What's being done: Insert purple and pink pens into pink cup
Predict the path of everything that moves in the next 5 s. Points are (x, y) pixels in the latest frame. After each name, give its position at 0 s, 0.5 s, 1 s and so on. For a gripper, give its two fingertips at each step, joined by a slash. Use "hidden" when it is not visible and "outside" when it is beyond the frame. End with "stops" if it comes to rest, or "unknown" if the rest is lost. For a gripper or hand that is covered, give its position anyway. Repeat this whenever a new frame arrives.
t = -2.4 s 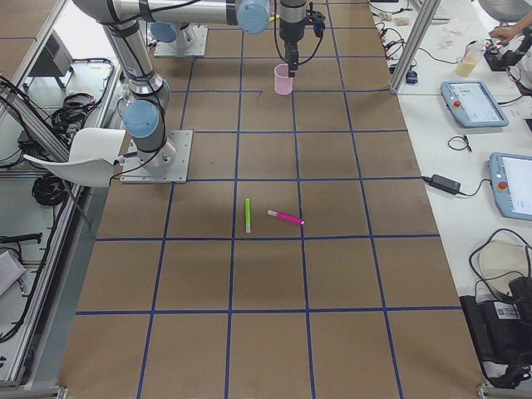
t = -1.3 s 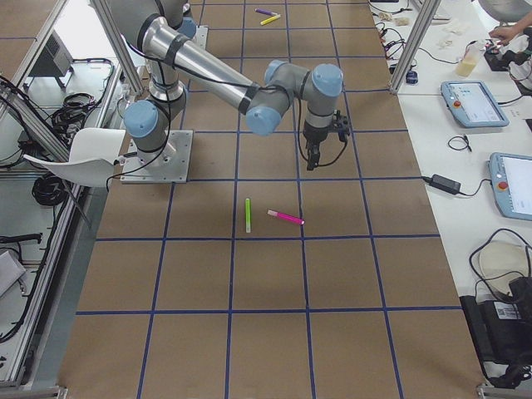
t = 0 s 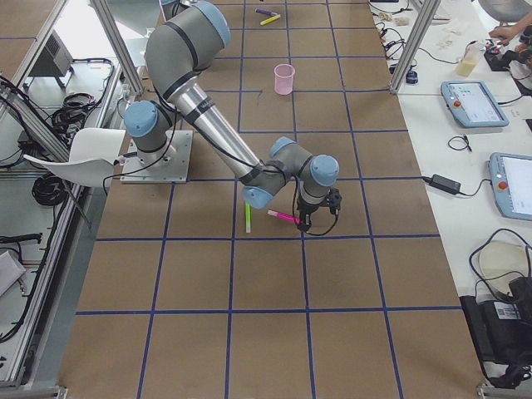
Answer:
pink pen: (286, 217) (285, 217) (293, 207) (302, 195) (303, 132) (301, 82) (301, 61) (302, 52) (294, 63) (287, 74) (286, 76)
robot's left gripper: outside/(260, 2) (265, 5)/(258, 11) (263, 10)/(259, 13) (263, 10)/(262, 10) outside outside outside stops
robot's right gripper: (300, 210)/(300, 229) (299, 216)/(299, 225) (301, 218)/(301, 222) (318, 196)/(319, 200) (320, 123)/(322, 127) (312, 66)/(314, 68) (311, 44)/(313, 46) (311, 39)/(313, 42) (304, 49)/(306, 51) (300, 55)/(302, 59) (304, 49)/(309, 63)

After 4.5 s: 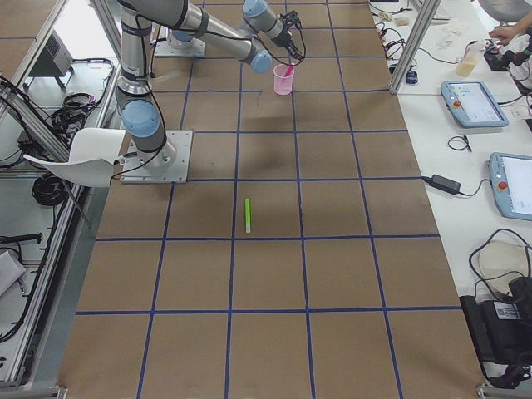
robot's left gripper: outside outside outside outside (290, 20)/(288, 20) (286, 35)/(285, 35) (285, 44)/(283, 44) (284, 51)/(282, 51) (287, 54)/(279, 54) (294, 38)/(274, 41) (301, 4)/(281, 12)
robot's right gripper: (300, 55)/(302, 59) (304, 50)/(308, 63) (312, 54)/(315, 71) (293, 58)/(294, 74) (287, 63)/(285, 77) (286, 60)/(284, 75) (292, 52)/(294, 69) (296, 59)/(296, 75) stops

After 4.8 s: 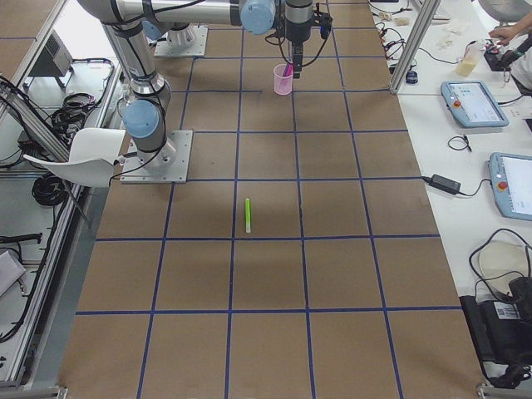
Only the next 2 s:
robot's left gripper: (297, 22)/(278, 28) outside outside outside outside

